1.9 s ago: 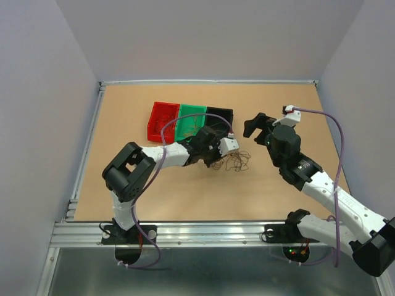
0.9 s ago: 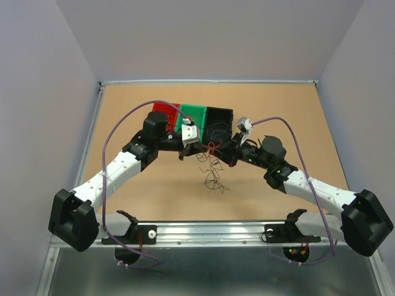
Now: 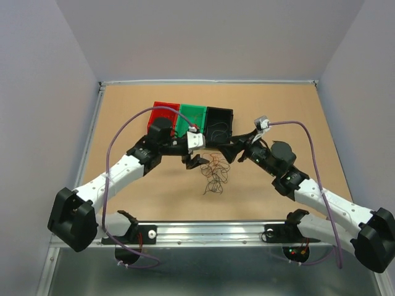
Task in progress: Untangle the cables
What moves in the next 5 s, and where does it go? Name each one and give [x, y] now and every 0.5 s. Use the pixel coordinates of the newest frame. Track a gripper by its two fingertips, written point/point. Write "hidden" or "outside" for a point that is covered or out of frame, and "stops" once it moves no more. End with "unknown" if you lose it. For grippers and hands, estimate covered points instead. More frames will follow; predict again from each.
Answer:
orange cable: [213, 160] [213, 160] [213, 160] [213, 160] [210, 157] [205, 146] [200, 131] [76, 61] [164, 102] [177, 139] [171, 130]
long grey cable: [215, 173] [215, 173] [215, 173] [215, 173] [214, 170] [206, 165] [207, 169] [201, 169] [206, 172] stops
robot's left gripper: [208, 143]/[210, 161] [207, 152]/[210, 161] [209, 149]/[209, 149] [204, 144]/[210, 161] [204, 150]/[204, 150] [201, 137]/[201, 137] [200, 136]/[200, 136] [26, 17]/[26, 17] [177, 88]/[177, 88] [180, 112]/[180, 112] [171, 109]/[171, 109]
robot's right gripper: [218, 143]/[230, 136] [239, 129]/[254, 127] [234, 132]/[249, 130] [234, 132]/[248, 130] [233, 133]/[248, 130] [209, 150]/[220, 140] [193, 167]/[199, 159] [191, 163]/[191, 163] [206, 148]/[215, 143] [232, 135]/[243, 134] [232, 136]/[244, 135]

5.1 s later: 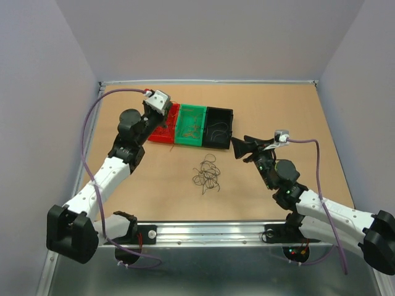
orange cable: [171, 126] [190, 91] [193, 125] [187, 126] stops
long grey cable: [207, 173] [207, 173] [207, 173] [207, 173] [207, 173] [207, 173] [207, 174] [207, 174] [204, 173] [199, 163] [195, 144]
thin grey cable: [207, 179] [207, 179] [207, 179] [207, 179] [207, 179] [207, 179] [207, 179] [207, 179] [206, 179] [205, 174] [204, 171]
dark brown cable: [208, 181] [208, 181] [208, 181] [208, 181] [208, 181] [208, 181] [208, 181] [208, 181] [207, 181] [206, 176] [206, 172]
robot's left gripper: [171, 102]/[171, 102] [173, 63]/[173, 63] [187, 118]/[187, 118] [180, 125]/[189, 132] [181, 113]/[193, 126] [207, 155]/[208, 170] [207, 166]/[207, 166] [209, 157]/[208, 171] [206, 174]/[206, 174] [198, 148]/[198, 148] [198, 147]/[198, 147]
robot's right gripper: [233, 136]/[244, 135] [233, 137]/[245, 135] [234, 136]/[245, 135] [233, 137]/[245, 136] [223, 140]/[237, 139] [234, 132]/[250, 133] [234, 133]/[249, 133] [233, 133]/[248, 134] [232, 134]/[248, 134] [204, 159]/[215, 147] [196, 163]/[205, 153]

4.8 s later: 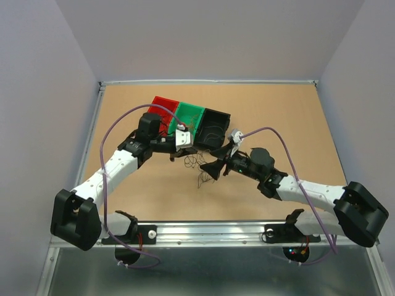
long grey cable: [197, 160] [193, 118] [120, 88] [166, 107] [203, 124] [205, 125] [208, 127] [208, 127] [207, 127] [211, 132] [211, 132]
thin grey cable: [205, 173] [203, 168] [215, 160] [238, 155] [257, 151] [258, 151] [259, 151] [259, 152] [258, 152] [257, 152] [238, 158]
dark brown cable: [206, 175] [206, 168] [218, 158] [244, 151] [264, 146] [265, 146] [266, 147] [266, 147] [265, 147] [264, 147] [246, 150]
robot's left gripper: [197, 152]/[197, 152] [190, 99]/[190, 99] [115, 72]/[115, 72] [172, 98]/[172, 98] [210, 109]/[210, 109] [217, 118]/[217, 118] [205, 116]/[205, 116] [204, 114]/[204, 114] [207, 119]/[207, 119] [202, 120]/[212, 132] [216, 123]/[222, 143]
robot's right gripper: [200, 165]/[209, 153] [193, 161]/[195, 159] [212, 143]/[212, 143] [246, 132]/[246, 132] [264, 130]/[264, 130] [267, 130]/[267, 130] [266, 130]/[266, 130] [264, 130]/[264, 130] [263, 131]/[263, 131] [261, 131]/[261, 131] [230, 143]/[230, 143]

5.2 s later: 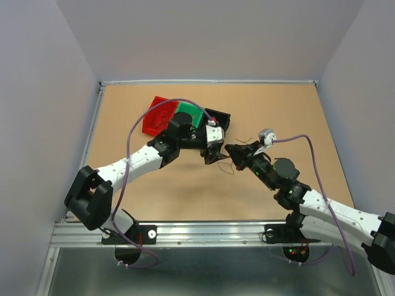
thin grey cable: [231, 161] [235, 158] [238, 157] [242, 156] [246, 146] [239, 125] [178, 110] [187, 128] [190, 129] [193, 134] [209, 115]
dark brown cable: [238, 152] [244, 146] [249, 148] [251, 147] [278, 151] [304, 154] [313, 158] [278, 150] [255, 147] stops
robot's left gripper: [225, 134]/[227, 156] [227, 147]/[227, 167] [229, 148]/[228, 169] [235, 158]/[235, 166] [227, 151]/[227, 151] [199, 113]/[199, 113] [167, 97]/[167, 97] [175, 97]/[175, 97] [183, 101]/[183, 101] [184, 102]/[184, 102] [197, 90]/[197, 90]
robot's right gripper: [225, 145]/[225, 145] [230, 141]/[230, 141] [235, 140]/[235, 140] [236, 139]/[236, 139] [272, 133]/[272, 133] [314, 143]/[314, 143] [318, 146]/[318, 146] [277, 134]/[277, 134] [245, 135]/[245, 135] [240, 136]/[240, 136] [244, 134]/[244, 134]

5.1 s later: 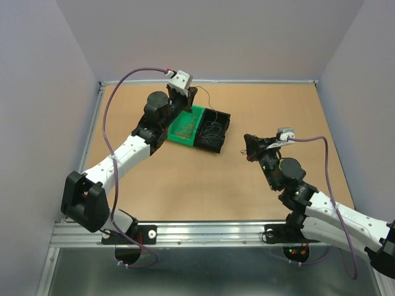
orange cable: [187, 126] [187, 126] [187, 126] [187, 126] [187, 126] [187, 126] [187, 126] [187, 126] [187, 126] [184, 125] [179, 123]
thin grey cable: [211, 111] [219, 122] [219, 122] [215, 119] [216, 124] [217, 127] [221, 130] [228, 133] [225, 131] [223, 128] [220, 124]
dark brown cable: [252, 147] [252, 147] [252, 147] [251, 147] [252, 147] [253, 146] [254, 146] [254, 146] [253, 146] [248, 149] [241, 153]
robot's left gripper: [196, 88]/[196, 88] [203, 105]/[203, 105] [206, 110]/[206, 110] [184, 108]/[184, 108] [193, 113]/[193, 113] [192, 121]/[192, 121] [201, 142]/[201, 142] [211, 131]/[211, 131] [219, 134]/[219, 134] [210, 127]/[210, 127] [203, 128]/[206, 130]
robot's right gripper: [244, 134]/[244, 134] [245, 134]/[245, 134] [245, 134]/[245, 134] [244, 135]/[244, 135] [245, 134]/[245, 134] [246, 134]/[246, 134] [247, 133]/[247, 133] [247, 134]/[247, 134] [246, 134]/[246, 134] [247, 134]/[247, 134] [239, 132]/[254, 136]

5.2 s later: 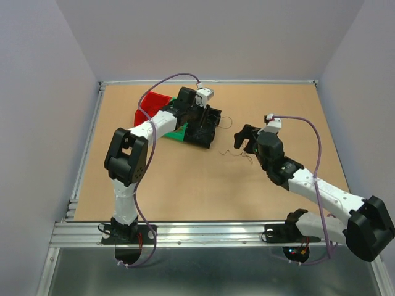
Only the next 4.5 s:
red, green and black bin set: [178, 120] [178, 120] [178, 120] [178, 120] [178, 120] [178, 120] [178, 120] [178, 120] [178, 120] [196, 123]
orange cable: [177, 123] [177, 123] [177, 123] [177, 123] [177, 123] [177, 123] [178, 123] [178, 123] [178, 123] [196, 126]
long grey cable: [201, 129] [201, 129] [201, 129] [201, 129] [201, 129] [202, 129] [202, 129] [202, 129] [202, 129] [222, 128]
thin grey cable: [218, 123] [214, 123] [208, 123] [207, 123] [209, 122] [211, 122] [208, 123] [210, 121] [207, 121] [224, 123]
robot's left gripper: [202, 121]/[207, 124] [202, 117]/[207, 120] [191, 113]/[197, 116] [178, 99]/[183, 101] [175, 100]/[181, 102] [176, 101]/[181, 103] [173, 101]/[179, 103] [134, 93]/[143, 92] [131, 103]/[137, 101] [153, 116]/[157, 115]
robot's right gripper: [236, 134]/[254, 137] [218, 125]/[233, 126] [222, 123]/[235, 126] [226, 122]/[226, 122] [203, 118]/[203, 118] [201, 124]/[217, 123] [225, 114]/[242, 116] [224, 119]/[230, 119] [219, 119]/[219, 119] [209, 121]/[209, 121]

